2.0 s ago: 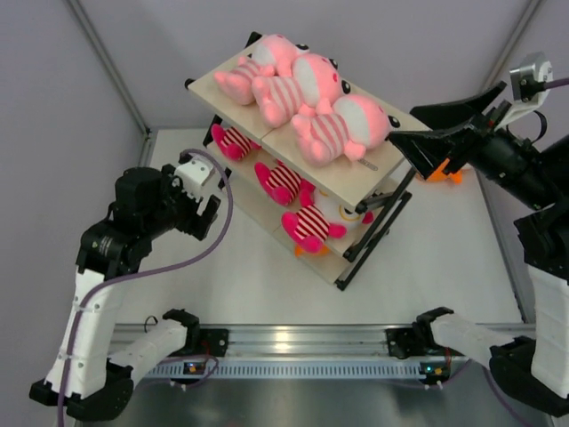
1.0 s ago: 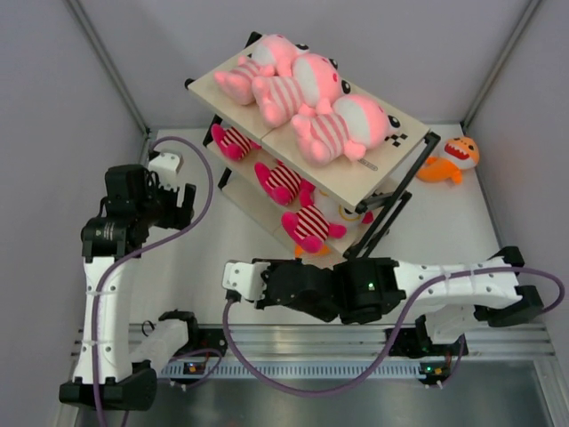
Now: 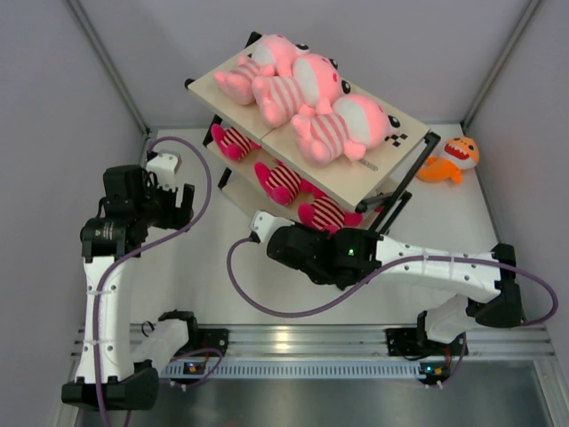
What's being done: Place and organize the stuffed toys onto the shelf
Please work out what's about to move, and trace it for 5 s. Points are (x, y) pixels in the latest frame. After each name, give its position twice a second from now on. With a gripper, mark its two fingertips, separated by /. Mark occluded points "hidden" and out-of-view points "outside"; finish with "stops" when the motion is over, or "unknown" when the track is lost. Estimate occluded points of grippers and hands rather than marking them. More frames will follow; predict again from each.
orange shark plush: (451, 160) (451, 160) (451, 160) (451, 160) (451, 160) (451, 160) (451, 160) (468, 130) (499, 58) (387, 56) (221, 143)
robot's left gripper: (160, 205)/(191, 213) (160, 205)/(191, 213) (161, 205)/(192, 213) (161, 205)/(192, 213) (164, 207)/(195, 215) (163, 207)/(194, 215) (160, 203)/(191, 211) (161, 203)/(191, 212) (176, 206)/(204, 220) (173, 201)/(203, 218) (119, 203)/(166, 226)
robot's right gripper: (304, 232)/(305, 230) (311, 225)/(312, 223) (280, 253)/(290, 218) (263, 204)/(287, 152) (472, 11)/(518, 18) (484, 109)/(509, 126) (454, 154)/(472, 168) (459, 159)/(459, 159) (531, 51)/(531, 51) (390, 47)/(390, 47) (239, 142)/(239, 142)

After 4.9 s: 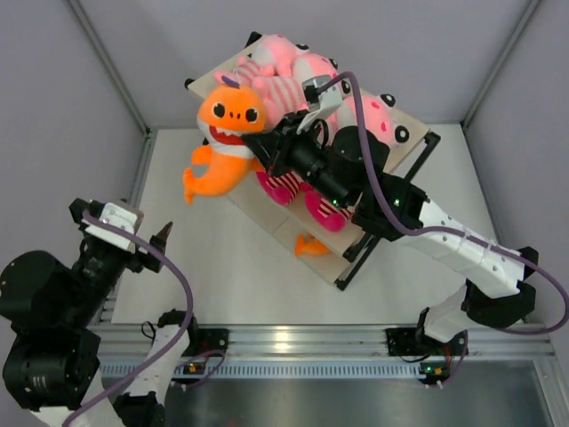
orange shark plush: (226, 141) (192, 156) (178, 166) (182, 178) (207, 216) (230, 228) (243, 208) (258, 194) (263, 191) (260, 192) (248, 199)
light pink striped plush: (350, 128) (360, 143) (365, 149) (363, 150) (363, 150) (363, 150) (363, 150) (363, 148) stops
robot's left gripper: (125, 201)/(169, 222) (121, 206)/(169, 234) (137, 192)/(176, 224) (165, 208)/(166, 209) (191, 252)/(192, 253) (209, 246)/(210, 247) (222, 220)/(223, 221) (240, 208)/(241, 210) (238, 197)/(248, 212) (234, 194)/(246, 212) (218, 201)/(230, 218)
robot's right gripper: (245, 137)/(245, 137) (208, 154)/(208, 154) (199, 166)/(199, 166) (196, 184)/(197, 184) (234, 176)/(260, 159) (271, 162)/(295, 138) (286, 138)/(314, 118) (289, 127)/(321, 110) (294, 128)/(327, 111) (307, 132)/(339, 116) (309, 137)/(340, 119)

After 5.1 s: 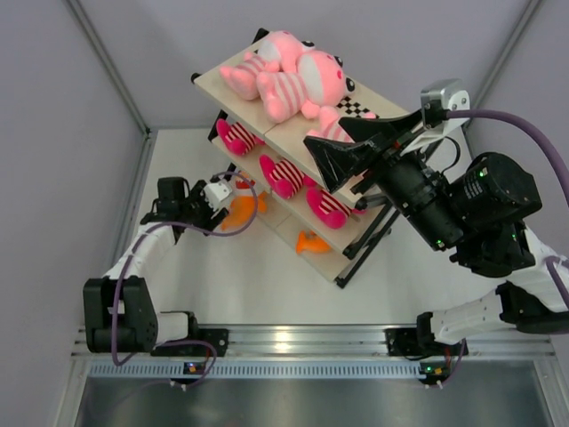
orange shark plush: (246, 200) (246, 198) (248, 197) (251, 195) (262, 188) (268, 182) stops
light pink striped plush: (365, 146) (365, 146) (365, 146) (365, 146) (365, 146) (365, 146) (365, 145) (365, 145) (367, 144) (366, 138) (358, 130)
robot's left gripper: (209, 203)/(222, 221) (212, 217)/(224, 235) (224, 226)/(224, 226) (226, 220)/(226, 220) (230, 203)/(230, 203) (239, 199)/(239, 199) (227, 190)/(237, 199) (214, 202)/(226, 211) (209, 210)/(222, 219) stops
robot's right gripper: (310, 138)/(341, 120) (325, 142)/(355, 126) (327, 142)/(358, 126) (327, 145)/(358, 129) (329, 144)/(360, 129) (337, 139)/(370, 127) (394, 142)/(427, 137) (355, 205)/(373, 189) (397, 182)/(410, 178) (404, 157)/(414, 157) (404, 145)/(416, 145)

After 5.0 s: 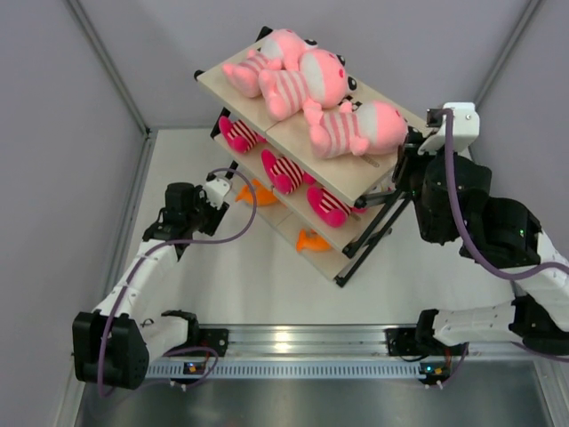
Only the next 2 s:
robot's left gripper: (207, 209)/(220, 218) (207, 211)/(220, 219) (205, 212)/(218, 220) (186, 209)/(202, 216) (162, 226)/(181, 228)
robot's right gripper: (404, 145)/(416, 145) (402, 133)/(413, 134) (420, 126)/(451, 130) (491, 124)/(534, 139) (460, 196)/(492, 213)

